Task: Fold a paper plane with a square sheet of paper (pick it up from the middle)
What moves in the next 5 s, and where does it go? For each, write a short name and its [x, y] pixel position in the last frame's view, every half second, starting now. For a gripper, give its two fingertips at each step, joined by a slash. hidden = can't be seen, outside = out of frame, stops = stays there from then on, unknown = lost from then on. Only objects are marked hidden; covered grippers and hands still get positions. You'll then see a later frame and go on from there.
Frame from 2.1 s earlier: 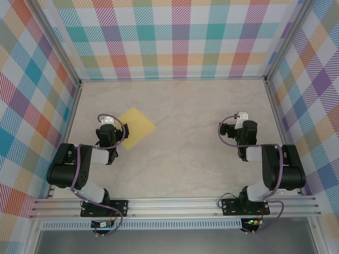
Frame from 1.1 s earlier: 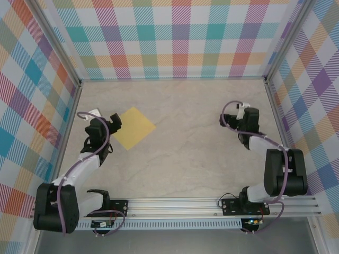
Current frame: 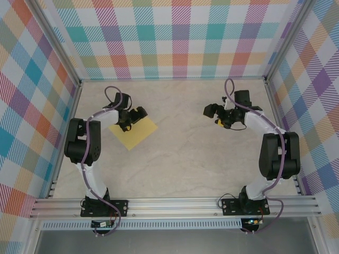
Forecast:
yellow paper sheet: [132, 128] [155, 132] [169, 135] [169, 135] [173, 137] [179, 141] [183, 144] stops
robot's left gripper: [132, 126]/[145, 117] [162, 130]/[176, 125] [159, 134]/[174, 127] [133, 137]/[147, 128] [125, 141]/[138, 133] [129, 145]/[142, 137] [133, 150]/[147, 142] [134, 151]/[149, 144] [136, 149]/[151, 143] stops
robot's right gripper: [203, 114]/[215, 121] [206, 117]/[219, 125] [192, 119]/[202, 125] [169, 123]/[179, 127] [179, 133]/[189, 138] [184, 133]/[195, 137] [180, 138]/[191, 140] [179, 133]/[197, 133] [176, 138]/[194, 138] [176, 141]/[194, 141] [174, 142]/[192, 142]

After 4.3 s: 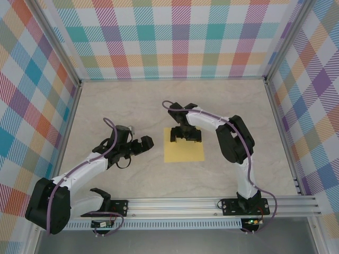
yellow paper sheet: [184, 144] [184, 144] [183, 144] [183, 143] [183, 144] [183, 145] [183, 145] [183, 145] [179, 142] [168, 130] [171, 139]
robot's left gripper: [137, 150]/[151, 143] [137, 150]/[151, 143] [137, 150]/[151, 143] [137, 150]/[151, 143] [137, 150]/[151, 143] [137, 149]/[151, 142] [137, 149]/[151, 142] [136, 149]/[150, 142] [136, 149]/[150, 143] [138, 145]/[151, 138] [146, 146]/[158, 138]
robot's right gripper: [177, 141]/[195, 141] [174, 140]/[192, 140] [174, 143]/[191, 143] [175, 143]/[190, 143] [174, 143]/[192, 143] [175, 147]/[192, 146] [174, 144]/[190, 143] [173, 145]/[190, 144] [175, 144]/[182, 144] [165, 128]/[170, 131] [171, 138]/[179, 144]

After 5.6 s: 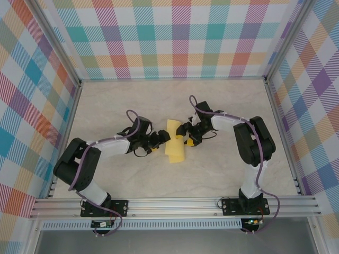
robot's left gripper: [159, 147]/[169, 140] [167, 146]/[170, 144] [167, 147]/[170, 145] [149, 141]/[155, 137] [147, 144]/[154, 138] [153, 147]/[160, 142] [161, 146]/[166, 143] [162, 149]/[167, 146] [165, 147]/[166, 146] [165, 146]/[166, 146] [156, 143]/[161, 140]
robot's right gripper: [176, 137]/[184, 143] [175, 139]/[183, 145] [174, 140]/[180, 145] [170, 133]/[174, 136] [169, 139]/[176, 145] [171, 140]/[182, 146] [171, 141]/[183, 147] [172, 140]/[183, 147] [174, 138]/[186, 145] [177, 141]/[185, 145] [178, 143]/[186, 147]

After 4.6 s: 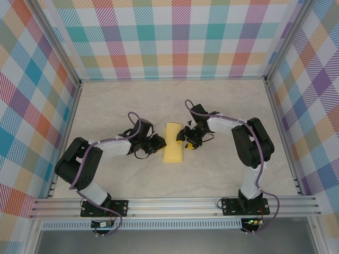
robot's left gripper: [164, 147]/[166, 145] [154, 143]/[160, 139] [152, 144]/[158, 140] [152, 144]/[158, 140] [153, 144]/[158, 141] [160, 143]/[160, 143] [167, 142]/[167, 142] stops
robot's right gripper: [178, 142]/[185, 147] [177, 143]/[186, 147] [176, 144]/[187, 147] [176, 144]/[187, 147] [176, 144]/[188, 148] [176, 144]/[188, 148] [177, 145]/[188, 148] [177, 145]/[188, 148] [177, 144]/[188, 148] [176, 136]/[188, 141] [174, 138]/[174, 138]

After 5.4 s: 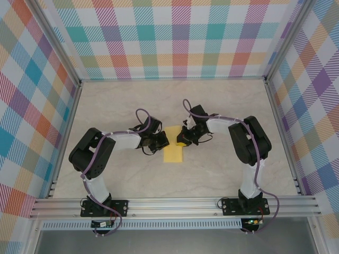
robot's right gripper: [176, 144]/[176, 144] [179, 148]/[179, 148] [178, 149]/[178, 149] [179, 150]/[179, 150] [180, 156]/[180, 156] [178, 155]/[178, 155] [180, 159]/[180, 159] [180, 161]/[180, 161] [177, 135]/[177, 135] [179, 142]/[179, 142] [179, 134]/[179, 134]

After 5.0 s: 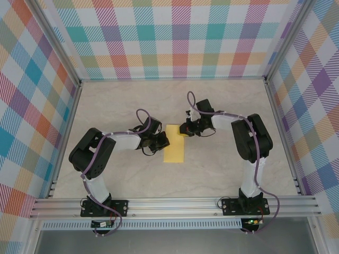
robot's left gripper: [168, 145]/[168, 145] [168, 145]/[168, 145] [168, 145]/[168, 145] [168, 145]/[168, 145] [168, 145]/[168, 145] [168, 145]/[168, 145] [168, 145]/[168, 145] [168, 145]/[168, 145] [168, 146]/[168, 146] [165, 142]/[165, 141] [152, 148]/[155, 146]
robot's right gripper: [179, 133]/[179, 133] [180, 134]/[180, 134] [178, 126]/[178, 126] [180, 128]/[180, 128] [181, 127]/[181, 127] [183, 124]/[183, 124] [181, 151]/[181, 151] [183, 162]/[183, 162] [182, 152]/[182, 152] [193, 133]/[197, 134] [187, 140]/[193, 141]

